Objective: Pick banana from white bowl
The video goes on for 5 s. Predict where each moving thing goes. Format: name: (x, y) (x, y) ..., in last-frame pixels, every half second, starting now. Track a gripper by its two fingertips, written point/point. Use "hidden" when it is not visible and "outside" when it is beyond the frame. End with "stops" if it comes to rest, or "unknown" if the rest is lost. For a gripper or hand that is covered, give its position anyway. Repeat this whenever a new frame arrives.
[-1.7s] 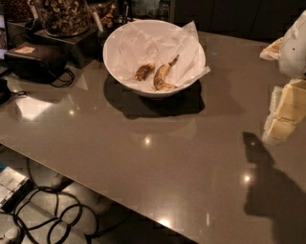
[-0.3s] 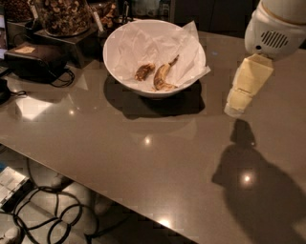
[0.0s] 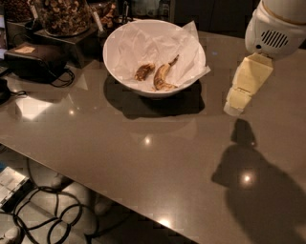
robot gripper: (231, 113)/(260, 50) (208, 97)/(245, 46) (188, 85)/(229, 44) (181, 80)/(225, 42) (172, 78)/(217, 43) (162, 79)/(207, 46) (152, 80)/(197, 50) (135, 79)/(181, 48) (131, 76)/(177, 49) (127, 71)/(175, 50) (131, 69)/(178, 52)

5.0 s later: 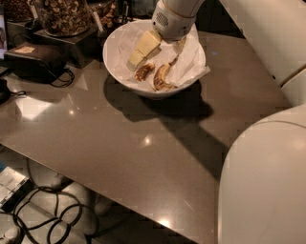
robot gripper: (131, 69)/(178, 52) (134, 70)/(176, 56) (137, 71)/(175, 60) (141, 71)/(177, 62) (143, 71)/(180, 62) (146, 71)/(181, 63) (147, 73)/(180, 64) (149, 74)/(178, 67) (154, 76)/(175, 70) (156, 77)/(175, 72) (155, 79)/(175, 74)

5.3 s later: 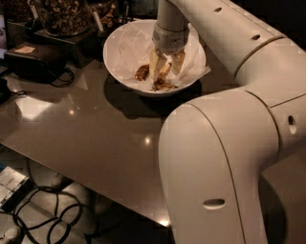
overripe banana: (164, 75) (164, 75) (164, 76) (164, 77) (164, 78) (166, 78) (167, 76) (171, 72) (173, 70) (173, 72) (172, 76)
robot gripper: (155, 80)/(176, 74) (152, 82)/(173, 77) (152, 83)/(171, 80) (152, 84)/(169, 81) (153, 84)/(167, 81) (155, 83)/(167, 79) (156, 81)/(168, 75) (158, 75)/(169, 69) (158, 73)/(170, 67) (158, 75)/(169, 69) (156, 80)/(168, 72)

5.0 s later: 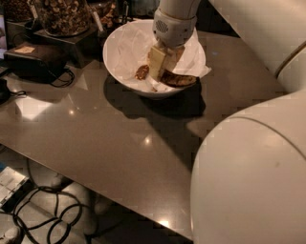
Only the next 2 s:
overripe banana: (172, 76) (171, 77) (176, 95) (172, 96) (169, 97)
robot gripper: (156, 80)/(168, 72) (155, 81)/(167, 74) (157, 99)/(170, 89) (153, 99)/(166, 90) (149, 101)/(163, 91)

